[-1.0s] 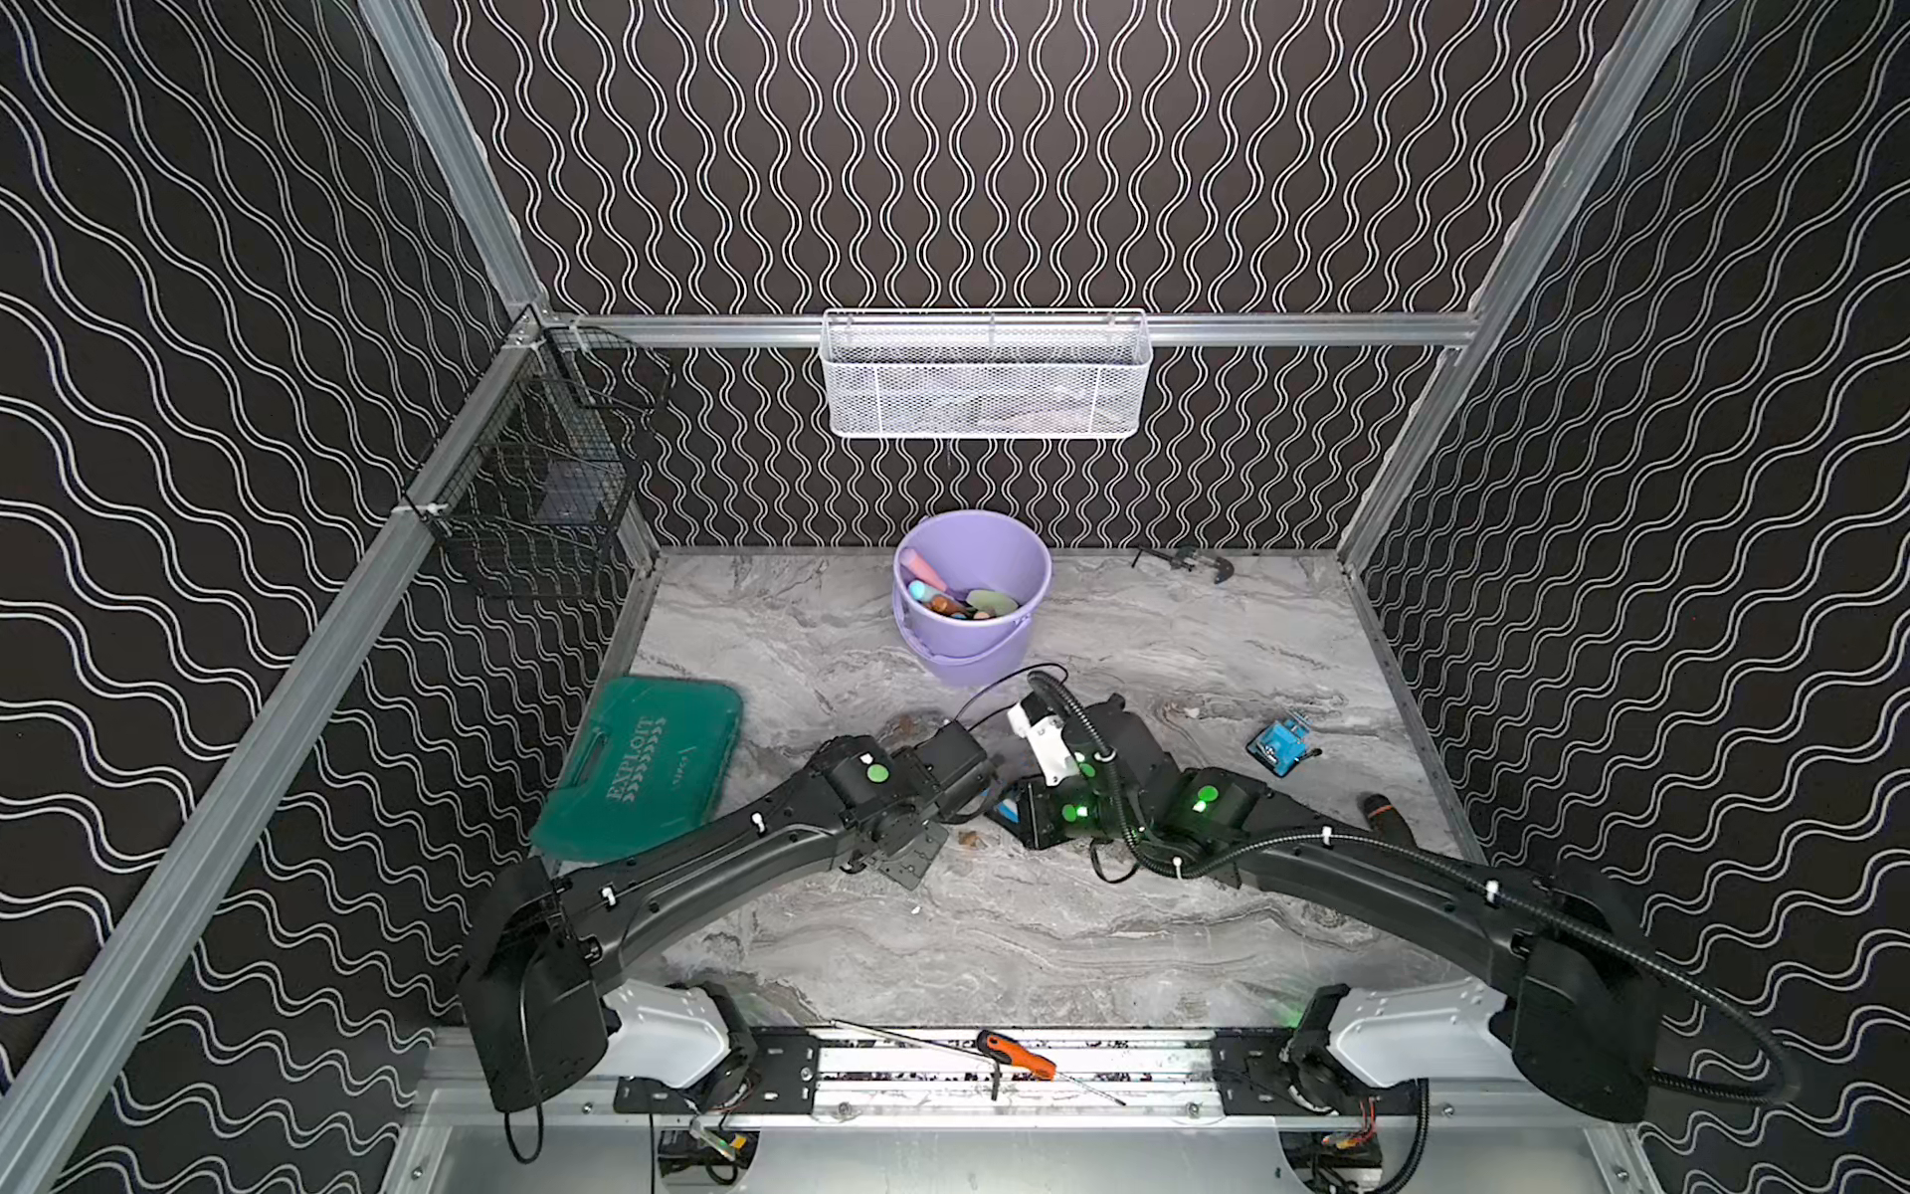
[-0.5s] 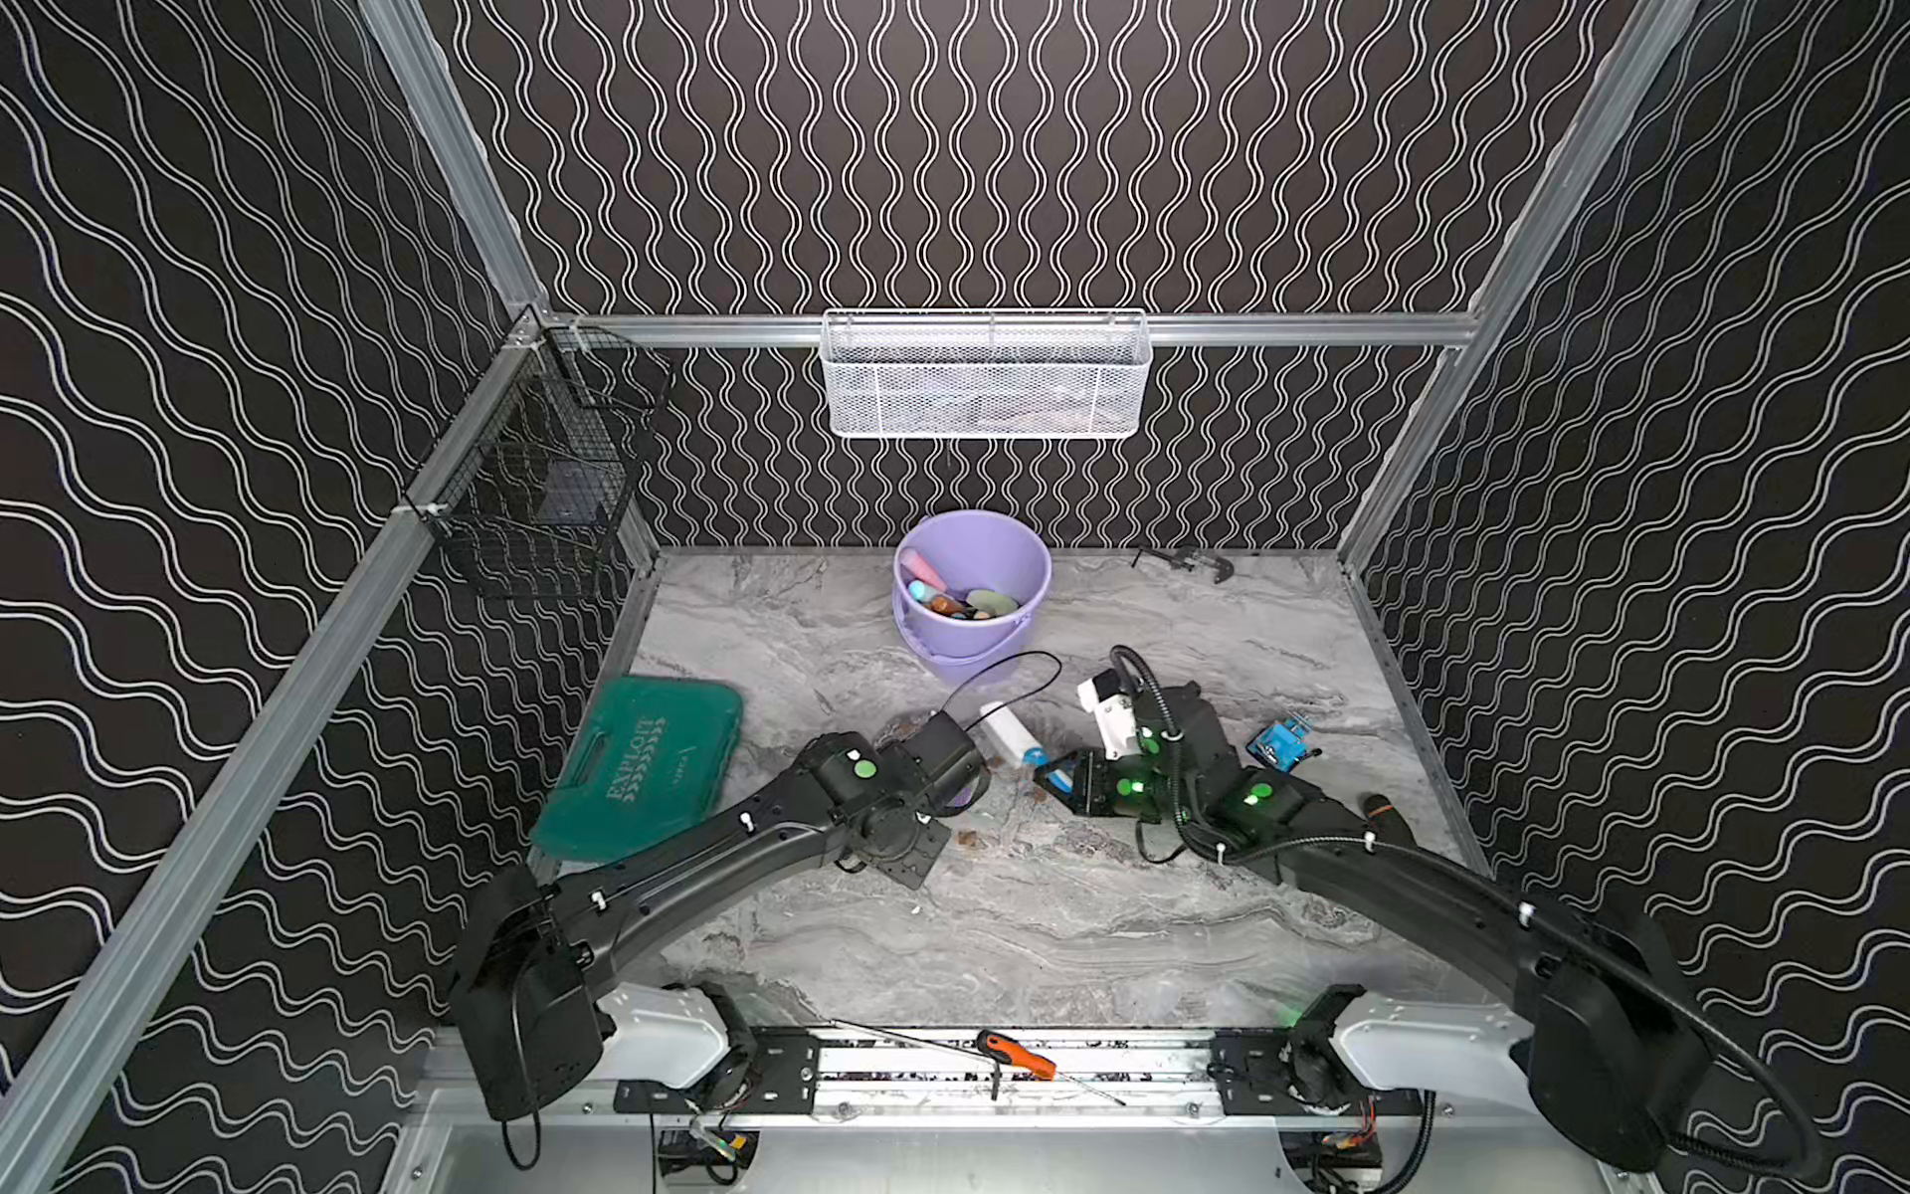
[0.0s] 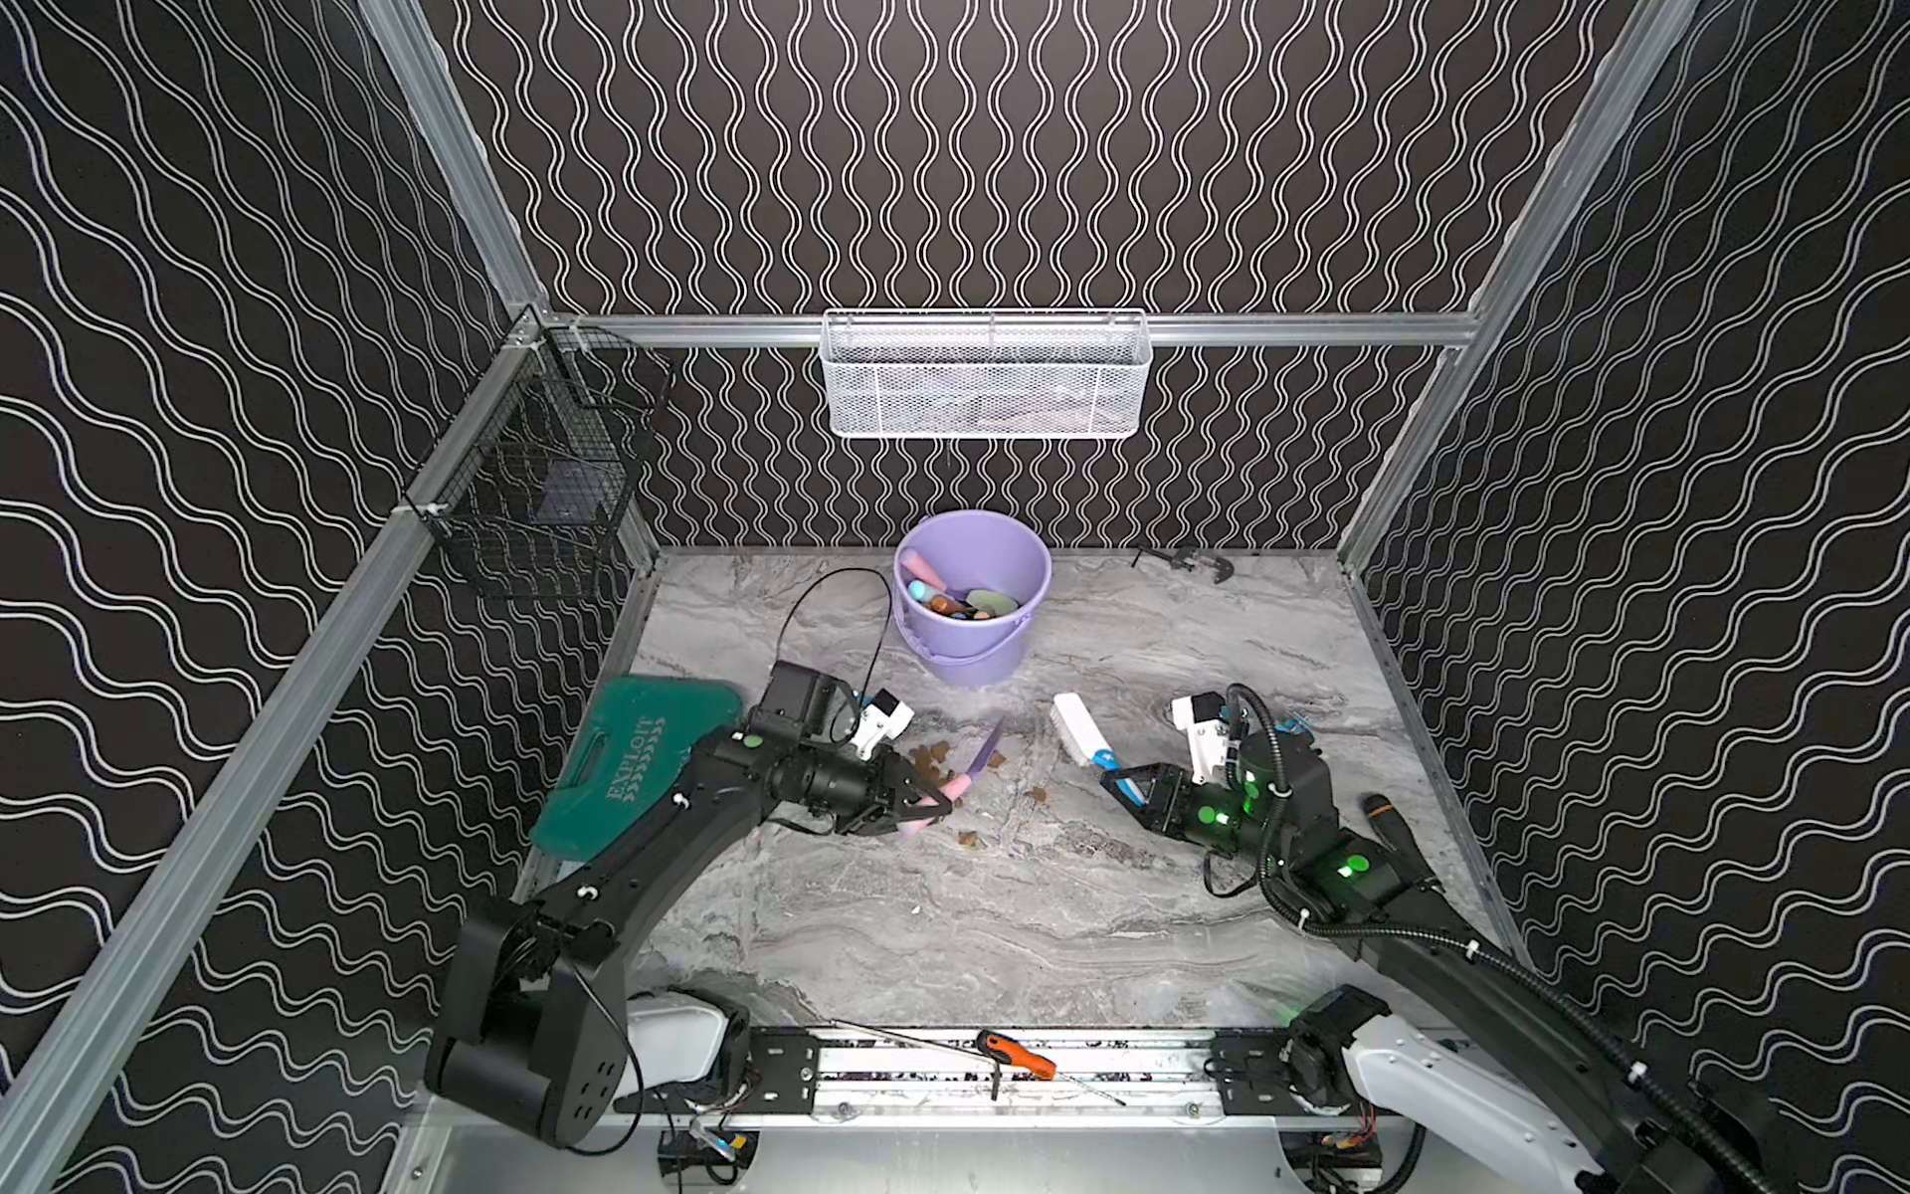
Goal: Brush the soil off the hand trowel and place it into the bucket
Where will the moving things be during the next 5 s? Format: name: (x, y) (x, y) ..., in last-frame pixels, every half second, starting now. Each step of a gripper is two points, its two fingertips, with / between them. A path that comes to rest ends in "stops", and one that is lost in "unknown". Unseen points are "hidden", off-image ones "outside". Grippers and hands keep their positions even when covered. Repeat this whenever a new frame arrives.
purple trowel with pink handle: (964, 767) (967, 761) (970, 746) (968, 739) (954, 724) (923, 744) (907, 782) hidden (919, 746) (922, 738) (941, 686)
white brush with blue handle: (1098, 752) (1086, 737) (1068, 740) (1059, 755) (1061, 742) (1034, 739) (980, 776) (1018, 772) (1128, 744) (1164, 744) (1165, 753)
robot's left gripper: (940, 814)/(950, 808) (962, 793)/(964, 780) (966, 773)/(966, 761) (963, 775)/(964, 762) (957, 764)/(959, 753) (894, 804)/(911, 808) (877, 820)/(894, 828) (866, 822)/(883, 830) (879, 806)/(897, 814) (886, 797)/(903, 804) (897, 766)/(915, 773)
robot's right gripper: (1103, 779)/(1111, 782) (1095, 767)/(1099, 770) (1078, 770)/(1081, 773) (1061, 773)/(1065, 776) (1063, 786)/(1069, 790) (1059, 750)/(1065, 752) (967, 812)/(974, 812) (1019, 774)/(1028, 775) (1138, 747)/(1146, 752) (1161, 756)/(1170, 762) (1159, 767)/(1168, 773)

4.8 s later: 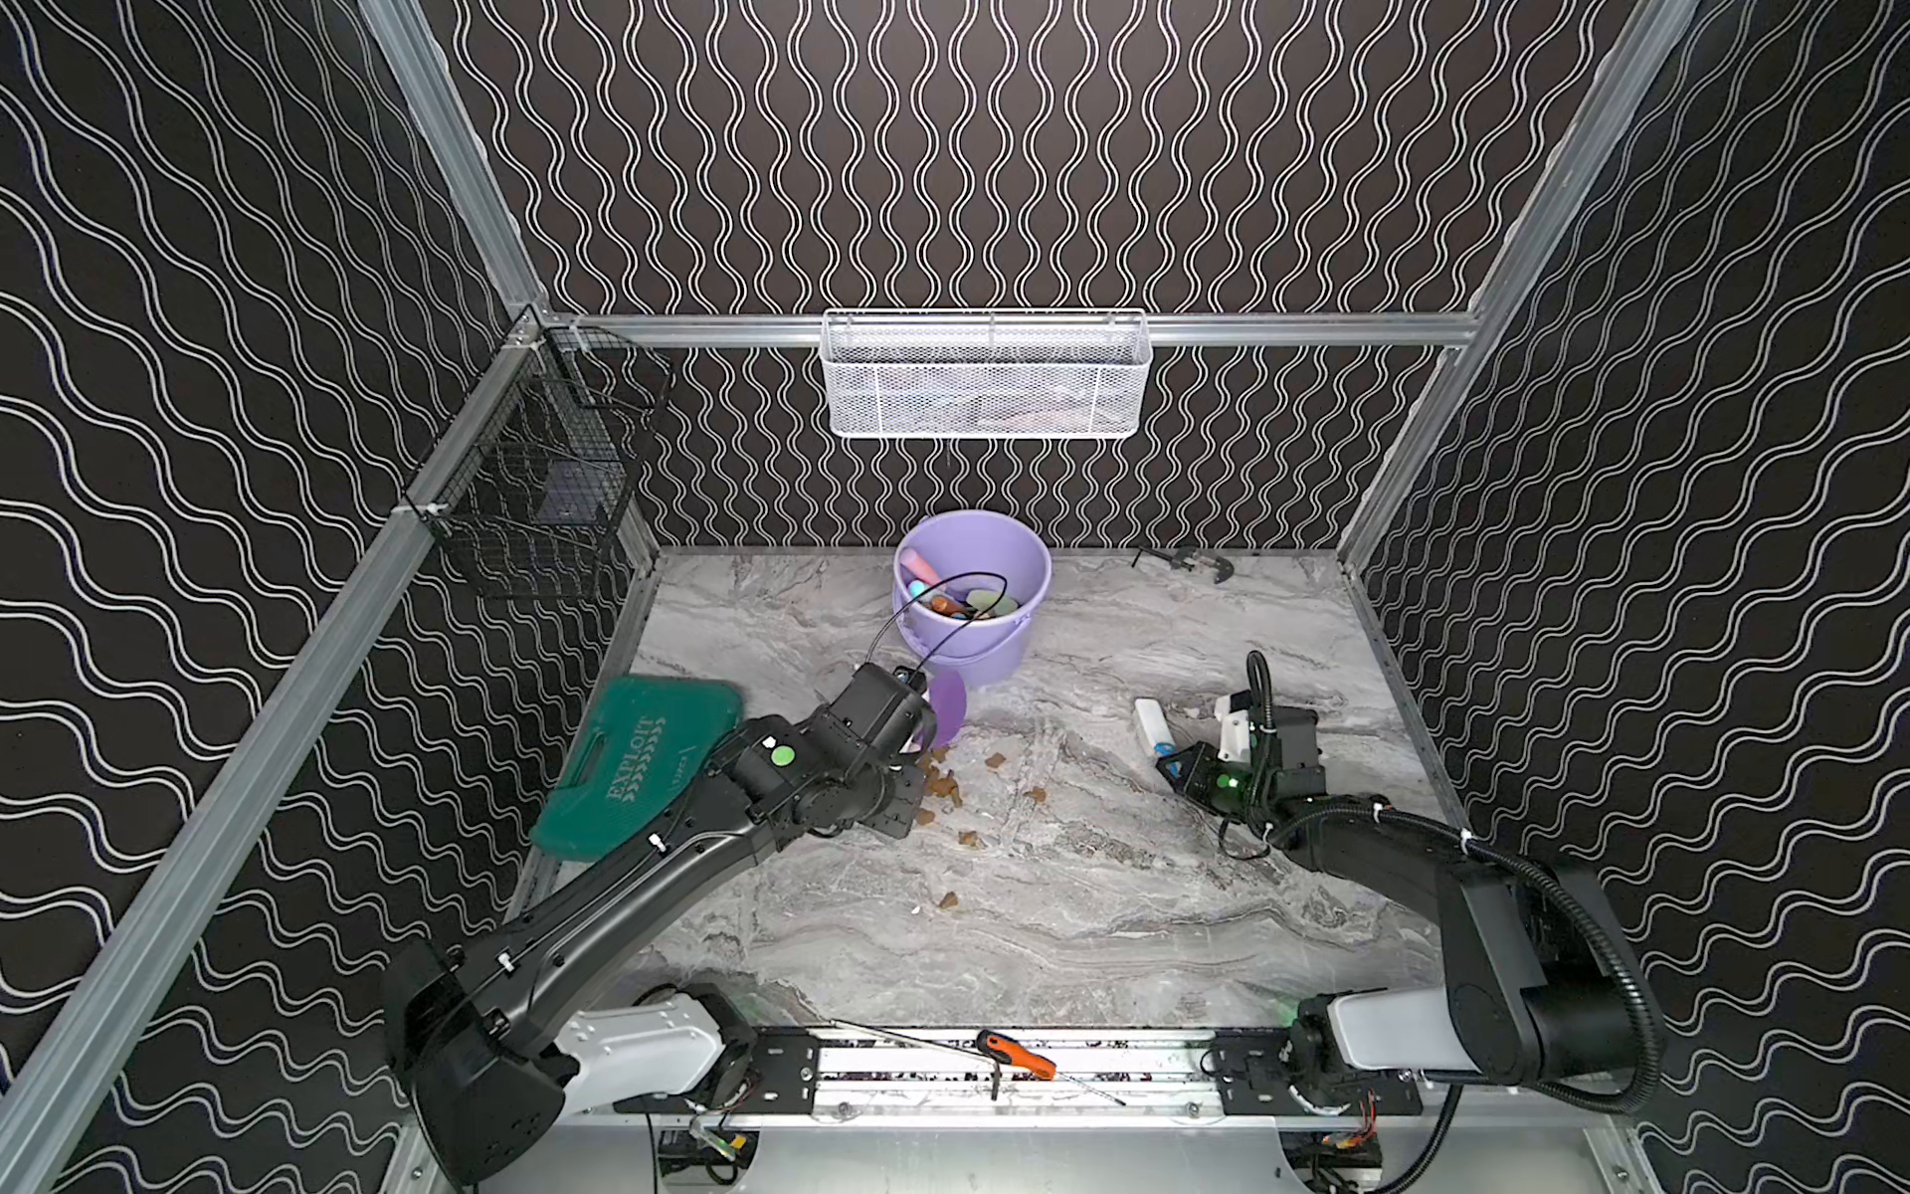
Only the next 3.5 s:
purple trowel with pink handle: (925, 731) (962, 621) (982, 584) (993, 600) stops
robot's left gripper: (891, 786)/(908, 793) (930, 674)/(949, 680) (949, 620)/(973, 628) (917, 588)/(961, 601) (876, 639)/(927, 653) (809, 669)/(894, 684) (714, 745)/(785, 747) (723, 720)/(794, 720)
robot's right gripper: (1160, 765)/(1168, 771) (1159, 770)/(1167, 775) (1158, 776)/(1167, 781) (1149, 790)/(1169, 802) (1156, 784)/(1181, 799) (1175, 737)/(1230, 769) (1197, 711)/(1262, 733) (1252, 735)/(1329, 756)

